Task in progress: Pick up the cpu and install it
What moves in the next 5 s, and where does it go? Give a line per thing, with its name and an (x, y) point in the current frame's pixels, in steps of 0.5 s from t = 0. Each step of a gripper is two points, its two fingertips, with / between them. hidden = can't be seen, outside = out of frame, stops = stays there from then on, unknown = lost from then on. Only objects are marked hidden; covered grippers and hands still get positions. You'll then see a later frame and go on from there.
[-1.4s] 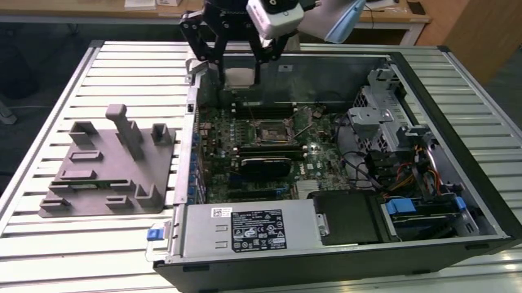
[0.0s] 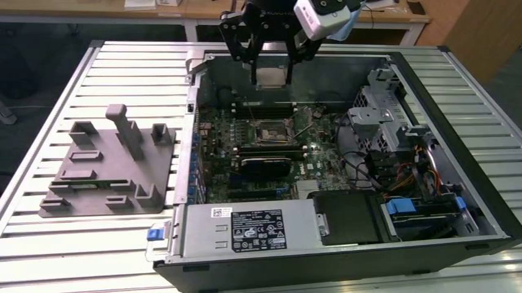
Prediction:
silver square CPU: (271, 78) (272, 79) (273, 80) (274, 83) (276, 87) (278, 91) (279, 95) (281, 98) (281, 100) (281, 103) (280, 106)
gripper: (285, 86)/(257, 86) (285, 86)/(257, 86) (286, 88)/(258, 88) (288, 91)/(261, 92) (290, 95)/(263, 95) (292, 99)/(265, 99) (293, 102)/(266, 102) (293, 104)/(267, 105) (293, 107)/(267, 107) (293, 110)/(268, 110) (292, 113)/(268, 113)

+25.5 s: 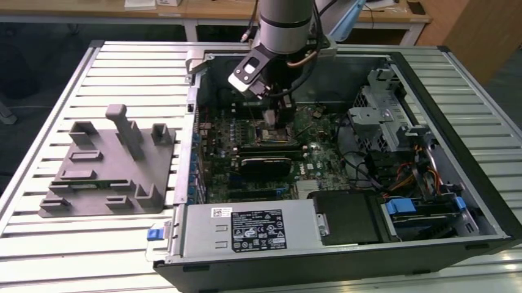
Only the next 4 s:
silver square CPU: (276, 117) (276, 120) (275, 123) (275, 125) (274, 126) stops
gripper: (279, 131)/(274, 116) (278, 134)/(274, 118) (278, 136)/(273, 120) (277, 138)/(273, 123) (277, 140)/(273, 125) stops

